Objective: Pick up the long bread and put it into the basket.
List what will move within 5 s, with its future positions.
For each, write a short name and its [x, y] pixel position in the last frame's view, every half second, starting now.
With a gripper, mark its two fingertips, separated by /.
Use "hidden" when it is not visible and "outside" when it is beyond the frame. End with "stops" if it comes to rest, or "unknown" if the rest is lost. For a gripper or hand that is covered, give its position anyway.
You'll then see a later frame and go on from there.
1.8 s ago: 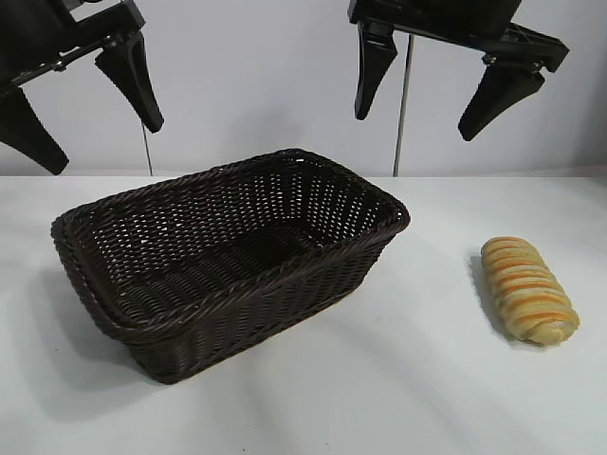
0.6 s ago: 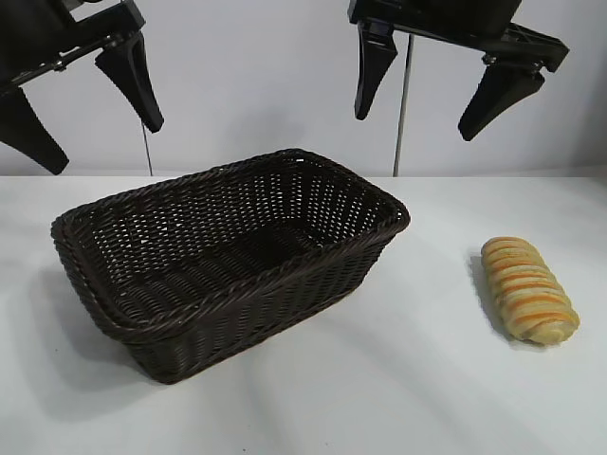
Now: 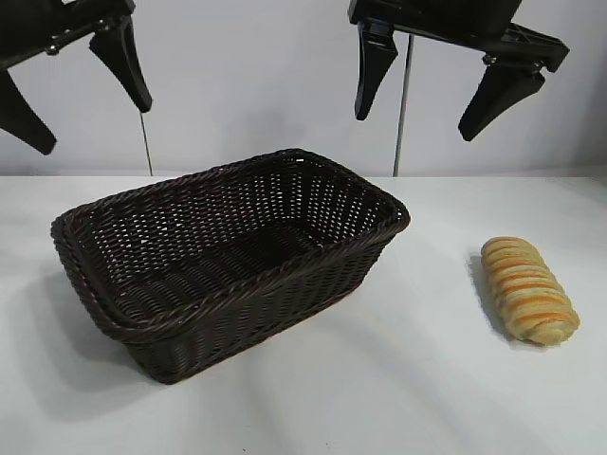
dark brown wicker basket: [230, 263] [230, 263] [230, 263] [230, 263] [230, 262] [229, 260] [229, 236] [230, 207] [236, 188] [248, 240] [254, 249]
left gripper: [49, 152]/[146, 110] [2, 195]/[92, 154] [0, 281]/[94, 225] [34, 331]/[129, 261] [64, 336]/[125, 290] [90, 323]/[112, 303] [91, 274]/[107, 261] [90, 221]/[106, 210] [110, 194]/[124, 185] [125, 242]/[138, 236] [110, 251]/[162, 240]

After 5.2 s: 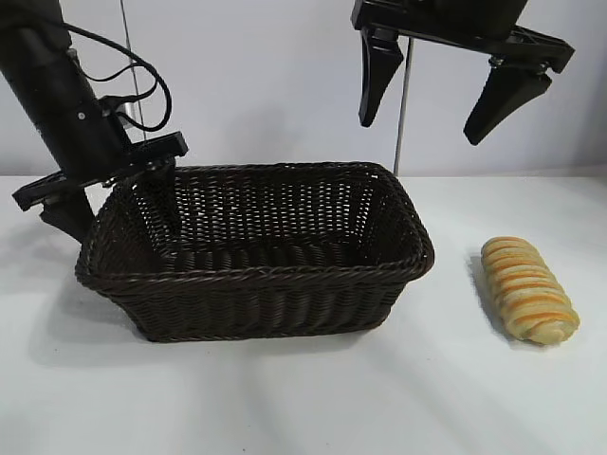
left gripper: [93, 247]/[176, 233] [80, 182]/[164, 154] [52, 146]/[141, 118] [31, 149]/[126, 120] [24, 152]/[122, 118] [34, 145]/[128, 105] [43, 138]/[135, 92] [51, 141]/[143, 93] [58, 156]/[153, 110] [53, 186]/[154, 142] [51, 191]/[152, 150]
right gripper: [365, 125]/[471, 144] [365, 125]/[471, 144] [365, 125]/[471, 144] [366, 126]/[472, 144] [366, 126]/[472, 144] [366, 126]/[472, 144] [366, 126]/[472, 144] [366, 126]/[473, 144] [366, 127]/[473, 145] [366, 127]/[473, 145] [382, 134]/[491, 147]

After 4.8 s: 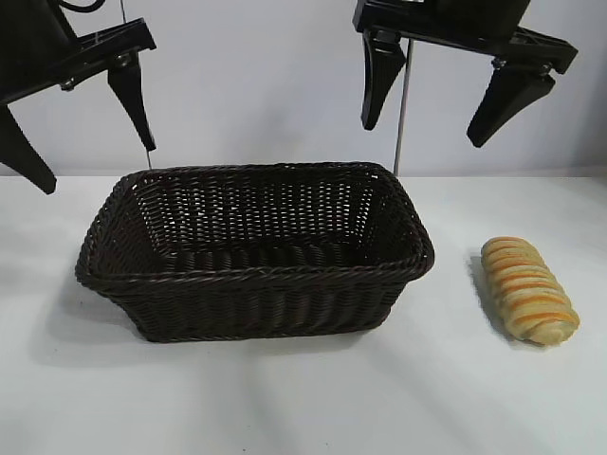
long striped bread: [528, 290] [528, 290] [528, 290] [528, 290] [528, 290] [530, 290] [536, 270] [530, 191] [441, 139] [352, 121] [301, 186]
right gripper: [367, 128]/[475, 146] [405, 143]/[516, 149] [471, 142]/[582, 149] [478, 193]/[584, 197] [484, 244]/[586, 245] [503, 269]/[567, 269] [524, 259]/[548, 257] [519, 182]/[542, 177] [433, 136]/[454, 126] [351, 123]/[367, 111] [300, 190]/[315, 176]

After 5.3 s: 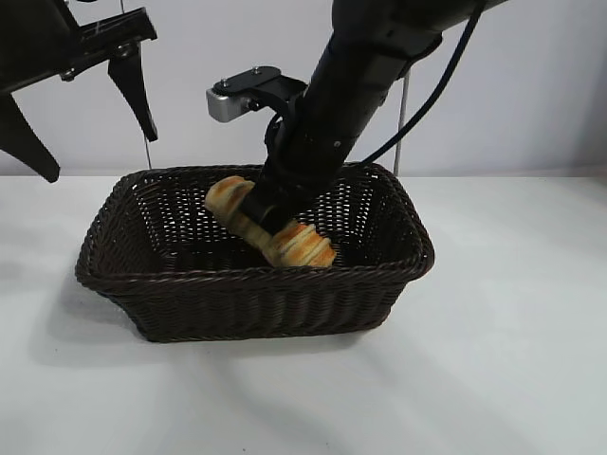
long striped bread: [269, 227] [270, 233] [264, 242] [257, 251] [240, 266] stops
right gripper: [270, 233]/[284, 218] [272, 237]/[287, 222] [315, 192]/[369, 184] [360, 148]/[451, 148] [429, 137]/[531, 139] [441, 134]/[547, 138] [443, 133]/[551, 138] [441, 132]/[549, 138] [434, 128]/[543, 139] [427, 126]/[535, 141] [425, 125]/[534, 141]

